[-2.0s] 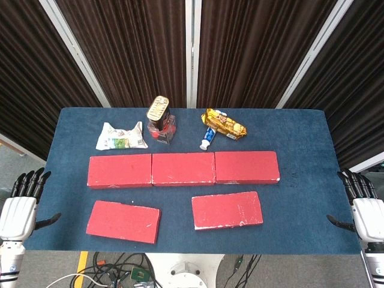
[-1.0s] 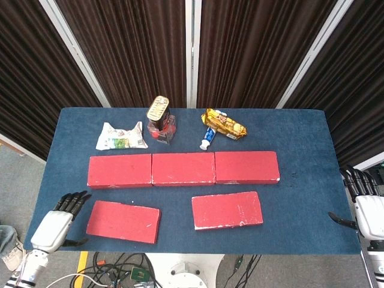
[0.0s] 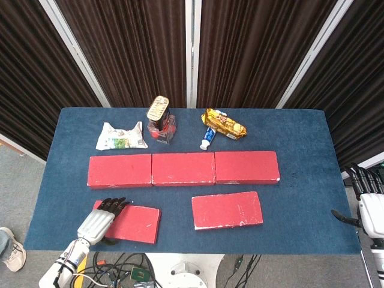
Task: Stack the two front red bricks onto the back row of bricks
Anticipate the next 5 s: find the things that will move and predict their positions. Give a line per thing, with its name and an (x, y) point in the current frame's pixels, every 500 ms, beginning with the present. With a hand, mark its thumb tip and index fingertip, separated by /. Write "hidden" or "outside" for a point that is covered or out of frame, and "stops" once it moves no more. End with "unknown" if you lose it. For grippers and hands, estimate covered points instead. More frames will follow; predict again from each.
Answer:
red brick: (124, 222) (124, 222) (124, 220) (125, 220) (125, 188) (139, 168) stops
left robot hand: (118, 242)/(130, 202) (121, 241)/(134, 202) (122, 239)/(134, 200) (123, 240)/(136, 198) (122, 208)/(133, 165) (137, 184)/(145, 146) (140, 182)/(146, 146) stops
right robot hand: (332, 211)/(345, 167) (334, 210)/(347, 167) (335, 210)/(350, 167) stops

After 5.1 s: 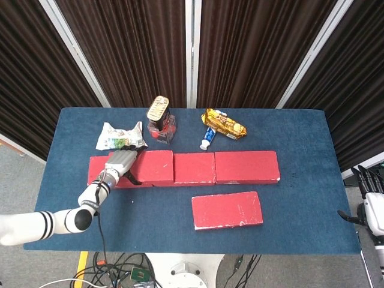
red brick: (227, 211) (227, 211) (227, 211) (227, 211) (227, 211) (227, 211) (227, 211) (227, 211) (227, 210) (225, 209) (224, 203)
left robot hand: (142, 183)/(147, 147) (142, 183)/(148, 146) (142, 183)/(148, 146) (138, 185)/(145, 147) (114, 193)/(118, 151) (75, 209)/(70, 164) (67, 215)/(61, 170) (64, 218)/(58, 173) (62, 219)/(55, 174) stops
right robot hand: (338, 211)/(351, 168) (338, 211)/(351, 169) (338, 212)/(352, 169) (337, 212)/(350, 169) (322, 215)/(327, 172) (289, 224)/(281, 182) (263, 228)/(246, 190) (246, 230)/(229, 194) (234, 228)/(216, 192) (230, 227)/(213, 190) (229, 222)/(212, 183)

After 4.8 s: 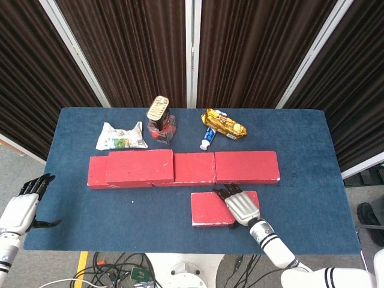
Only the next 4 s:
red brick: (225, 209) (223, 193) (224, 163) (211, 163) (209, 164) (207, 166) stops
right robot hand: (229, 227)/(212, 190) (229, 214)/(211, 173) (228, 182)/(211, 143) (217, 181)/(199, 145) (213, 181)/(197, 145) stops

